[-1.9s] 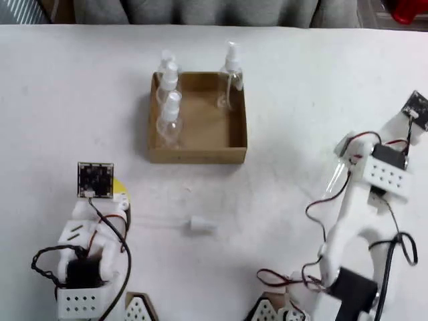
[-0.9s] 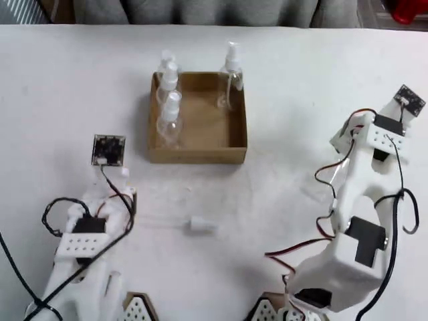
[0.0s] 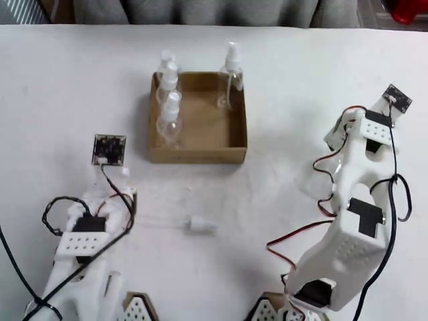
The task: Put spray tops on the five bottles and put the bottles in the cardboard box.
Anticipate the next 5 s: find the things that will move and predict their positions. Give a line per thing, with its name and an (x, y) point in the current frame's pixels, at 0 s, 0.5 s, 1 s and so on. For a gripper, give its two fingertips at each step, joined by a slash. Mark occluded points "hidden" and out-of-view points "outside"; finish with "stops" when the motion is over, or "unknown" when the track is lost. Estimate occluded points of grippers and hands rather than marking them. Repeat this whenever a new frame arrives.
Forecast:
clear plastic bottle: (339, 171) (337, 170) (337, 170) (336, 169) (338, 164) (345, 156) (349, 150) (335, 151) (320, 144) (309, 144) (307, 146)
right gripper: (328, 154)/(358, 177) (324, 153)/(354, 177) (323, 152)/(356, 177) (323, 153)/(354, 177) (325, 149)/(354, 170) (335, 139)/(364, 156) (341, 131)/(369, 143) (324, 130)/(354, 137) (306, 128)/(337, 133) (291, 125)/(325, 129) (289, 123)/(322, 126)

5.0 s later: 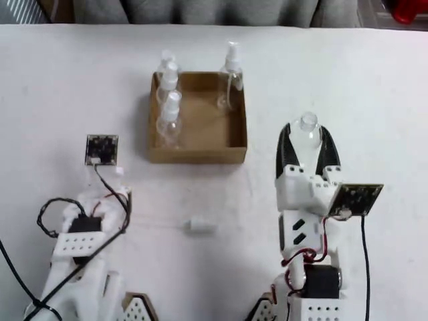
clear plastic bottle: (307, 146) (324, 154) (331, 157) (330, 158) (330, 159) (329, 158) (326, 156) (322, 154) (254, 149) (231, 155) (219, 165)
white spray top: (199, 225) (199, 225) (199, 225) hidden hidden hidden hidden hidden (109, 123) (124, 91) (142, 52)
left gripper: (110, 187)/(115, 187) (110, 187)/(115, 187) (135, 182)/(142, 188) (177, 205)/(178, 230) (190, 212)/(190, 237) (192, 209)/(192, 230) (186, 196)/(189, 212) (181, 183)/(185, 195) (115, 129)/(134, 134) (116, 88)/(139, 91) (132, 51)/(159, 52)
right gripper: (289, 123)/(322, 126) (310, 132)/(339, 142) (319, 136)/(347, 148) (317, 138)/(345, 149) (317, 138)/(345, 150) (316, 138)/(344, 149) (312, 135)/(340, 146) (308, 133)/(336, 142) (235, 136)/(267, 128) (210, 145)/(242, 132) (197, 155)/(227, 141)

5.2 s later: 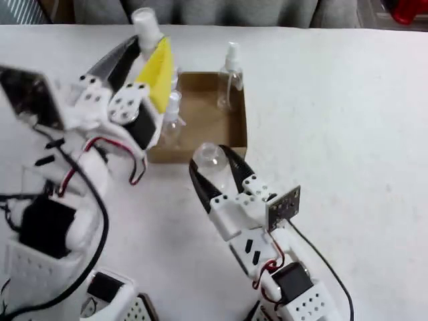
clear plastic bottle: (214, 169) (214, 170) (214, 171) (214, 171) (214, 171) (214, 171) (214, 171) (214, 171) (222, 168) (238, 162) (257, 143)
white spray top: (150, 36) (194, 47) (200, 56) (201, 68) (202, 87) (201, 123) (205, 133) (208, 142) (218, 138) (237, 130) (262, 116)
left gripper: (139, 35)/(167, 36) (184, 45)/(210, 50) (190, 54)/(216, 59) (191, 65)/(216, 70) (192, 84)/(216, 89) (192, 122)/(213, 127) (197, 132)/(217, 138) (200, 140)/(220, 147) (190, 144)/(214, 153) (176, 146)/(198, 155) (188, 161)/(193, 164)
right gripper: (192, 159)/(221, 145) (192, 161)/(220, 147) (192, 163)/(220, 149) (192, 165)/(220, 150) (191, 165)/(220, 150) (192, 165)/(220, 150) (194, 165)/(221, 150) (195, 165)/(223, 150) (203, 160)/(233, 148) (219, 151)/(251, 143) (236, 132)/(274, 125)

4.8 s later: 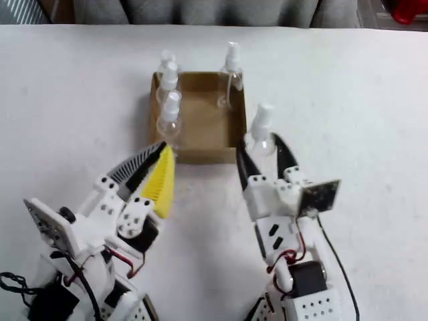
clear plastic bottle: (260, 151) (252, 130) (204, 133) (199, 147) (233, 124) (237, 111) (233, 108) (232, 103) (230, 103) (225, 103) (228, 104)
white spray top: (262, 122) (262, 107) (210, 102) (220, 130) (249, 108) (246, 90) (241, 87) (239, 81) (236, 80) (229, 80) (234, 82)
left gripper: (165, 142)/(170, 146) (224, 189)/(227, 192) (215, 190)/(220, 195) (197, 172)/(203, 176) (172, 160)/(179, 162) (106, 171)/(111, 171) (109, 178)/(114, 179) stops
right gripper: (240, 140)/(274, 133) (229, 120)/(274, 112) (183, 121)/(219, 108) (183, 141)/(221, 130) (217, 112)/(254, 108) (223, 98)/(255, 97) (219, 94)/(250, 93) (219, 90)/(248, 90) (216, 94)/(246, 92) (210, 94)/(240, 92) (214, 95)/(244, 95)

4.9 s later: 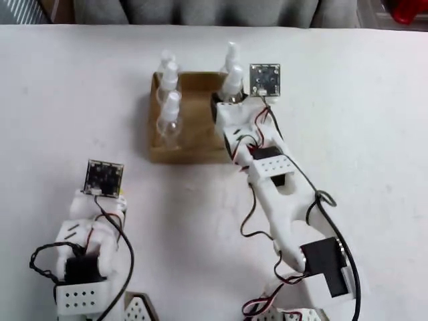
clear plastic bottle: (228, 103) (229, 108) (228, 109) (226, 113) (226, 114) (225, 119) (225, 120) (225, 120) (222, 117) stops
white spray top: (233, 81) (234, 86) (232, 86) (229, 90) (228, 91) (227, 97) (227, 98) (227, 98) (223, 95) (223, 94) (226, 88)
clear bottle with spray top: (170, 121) (170, 121) (170, 121) (170, 121) (170, 121) (170, 121) (170, 121) (170, 121) (170, 121) (170, 121) (181, 120)
right gripper: (214, 94)/(244, 94) (215, 98)/(245, 99) (214, 98)/(245, 99) (212, 102)/(243, 102) (211, 103)/(243, 103) (210, 107)/(243, 107) (209, 108)/(243, 108) (209, 108)/(243, 108) (206, 106)/(240, 106) (206, 106)/(239, 105) (208, 124)/(238, 120)

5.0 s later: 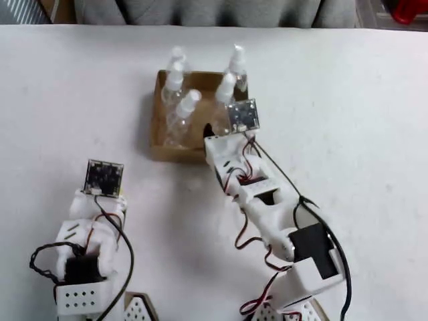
white spray top: (226, 88) (231, 87) (241, 80) (241, 80) (241, 80) (237, 78) (237, 78) (237, 78) (237, 78) (237, 78) (242, 80)
clear bottle with spray top: (181, 120) (192, 120) stops
left gripper: (109, 178)/(114, 179) (109, 178)/(114, 179) (109, 178)/(114, 179) (109, 178)/(114, 179) (109, 178)/(114, 179) (109, 178)/(114, 179) (120, 165)/(125, 166) (131, 152)/(136, 154) (150, 129)/(155, 131) (182, 93)/(188, 96) (203, 96)/(234, 118)

